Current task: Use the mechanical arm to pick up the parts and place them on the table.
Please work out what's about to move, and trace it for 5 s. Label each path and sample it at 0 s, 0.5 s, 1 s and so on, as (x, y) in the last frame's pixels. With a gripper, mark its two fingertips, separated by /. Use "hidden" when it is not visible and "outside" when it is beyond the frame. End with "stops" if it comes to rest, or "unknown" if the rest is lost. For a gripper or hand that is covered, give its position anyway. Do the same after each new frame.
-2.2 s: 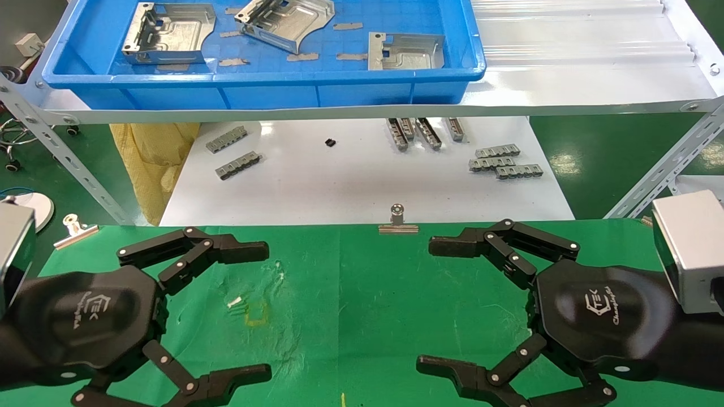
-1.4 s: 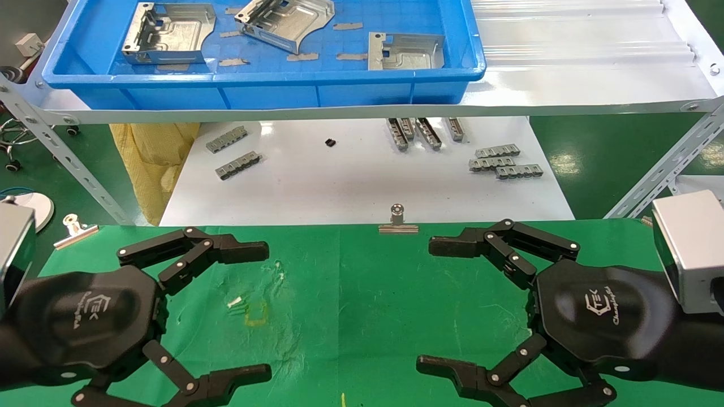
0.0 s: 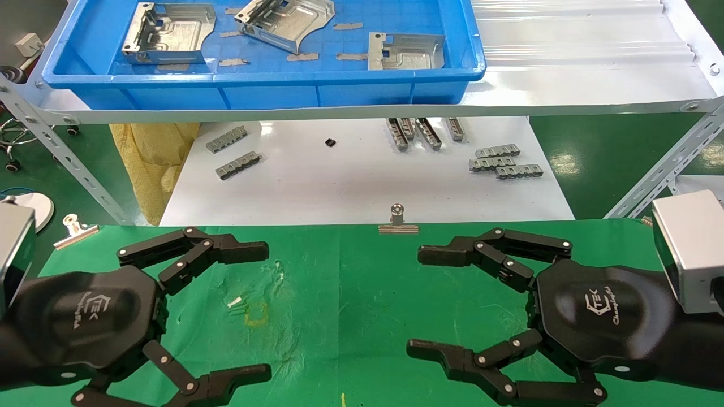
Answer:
stamped metal bracket with curved cutout: (285, 21) (285, 21) (285, 21) (285, 21) (285, 21) (288, 24) (290, 25) (295, 18) (299, 5) (302, 50) (291, 148)
robot's left gripper: (265, 356)/(263, 258) (265, 356)/(263, 258) (275, 286)/(266, 200) (313, 9)/outside outside (289, 15)/outside (281, 6)/outside (274, 2)/outside outside (295, 12)/(291, 3) (263, 174)/(262, 165)
robot's right gripper: (416, 353)/(421, 254) (406, 324)/(409, 275) (403, 305)/(404, 291) (403, 301)/(404, 295) (403, 301)/(404, 295) (403, 302)/(404, 294) (404, 314)/(406, 283) (411, 342)/(416, 262) (421, 363)/(426, 249) stops

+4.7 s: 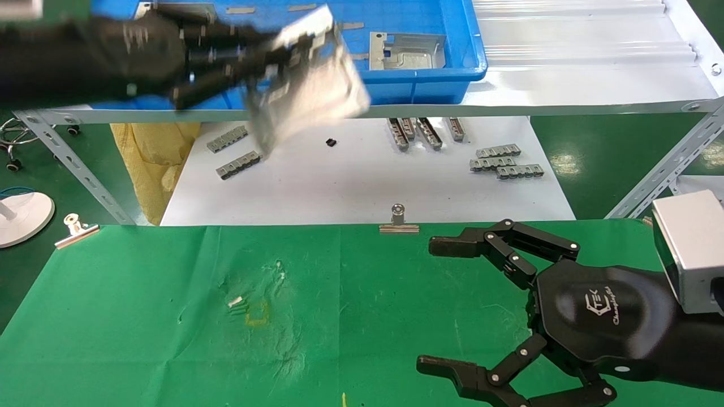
stamped metal bracket with curved cutout: (305, 84) (281, 192) (256, 299) (257, 318) stops
robot's left gripper: (282, 72)/(279, 63) (257, 238)/(257, 229) (250, 288)/(250, 281) (257, 282)/(258, 274) (258, 272)/(257, 252) (250, 281)/(243, 242) (251, 282)/(242, 233) (258, 271)/(245, 218) (261, 272)/(248, 212) (263, 301)/(254, 226) (265, 366)/(264, 265)

